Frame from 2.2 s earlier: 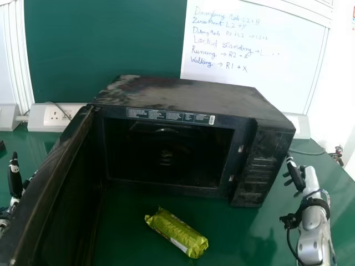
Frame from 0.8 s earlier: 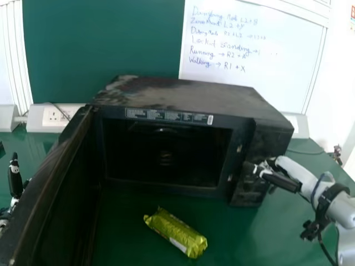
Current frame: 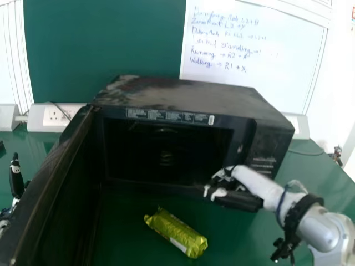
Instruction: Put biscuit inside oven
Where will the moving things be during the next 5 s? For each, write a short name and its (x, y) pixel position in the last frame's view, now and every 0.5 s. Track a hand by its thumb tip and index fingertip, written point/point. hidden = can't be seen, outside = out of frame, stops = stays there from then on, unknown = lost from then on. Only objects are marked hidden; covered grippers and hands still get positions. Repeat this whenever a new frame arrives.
right robot hand: (196, 190)/(205, 187) (175, 209)/(193, 191) (168, 222)/(187, 199) (161, 235)/(184, 207) (161, 244)/(183, 216) (165, 246)/(186, 223) (169, 249)/(189, 228) (170, 246)/(190, 228) (168, 240)/(188, 225) (167, 243)/(187, 225) (166, 244)/(186, 223)

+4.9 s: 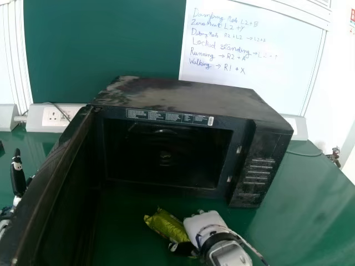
green biscuit packet: (176, 232) (178, 231) (179, 231) (180, 232) (182, 233) (184, 231) (185, 232) (185, 229) (186, 226) (182, 207) (177, 197)
black microwave oven door: (61, 204) (63, 204) (65, 204) (68, 204) (70, 204) (73, 204) (73, 204) (70, 203) (67, 202) stops
right robot hand: (166, 245)/(186, 224) (165, 238)/(184, 219) (165, 237)/(184, 218) (167, 238)/(186, 219) (168, 239)/(187, 220) (170, 235)/(188, 219) (171, 235)/(190, 220) (172, 231)/(191, 217) (172, 227)/(191, 213) (167, 207)/(186, 194) (164, 197)/(182, 183)

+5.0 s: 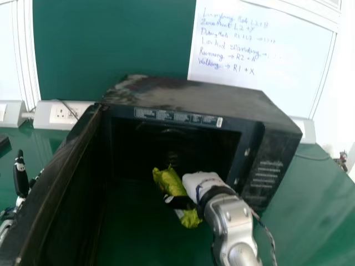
green biscuit packet: (177, 197) (175, 187) (173, 177) (170, 167) (166, 160) (166, 156) (166, 152) (164, 148) (164, 149) (163, 158) (163, 161)
right robot hand: (164, 197)/(182, 183) (162, 187)/(180, 173) (160, 177)/(177, 164) (158, 167)/(175, 154) (154, 160)/(171, 148) (155, 156)/(172, 145) (155, 152)/(171, 141) (154, 148)/(170, 138) (153, 145)/(169, 135) (151, 144)/(167, 132) (149, 144)/(166, 132)

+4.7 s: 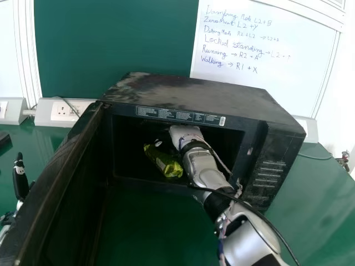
black microwave oven door: (67, 202) (67, 202) (67, 202) (67, 202) (67, 202) (67, 202) (67, 202) (67, 202) (67, 202) (67, 202) (99, 204)
left robot hand: (19, 153)/(50, 167) (19, 153)/(50, 167) (19, 152)/(50, 167) (19, 152)/(50, 167) (19, 152)/(50, 166) (20, 152)/(51, 165) (20, 151)/(51, 163) (21, 150)/(52, 162) (28, 147)/(63, 160) (35, 143)/(76, 157) (41, 142)/(84, 156)
right robot hand: (151, 144)/(166, 131) (147, 144)/(165, 132) (146, 146)/(166, 134) (153, 152)/(172, 143) (160, 158)/(177, 152) (186, 154)/(193, 156) (213, 151)/(208, 161) (239, 147)/(223, 166) (270, 146)/(252, 162) (287, 141)/(272, 162) (291, 140)/(277, 163)

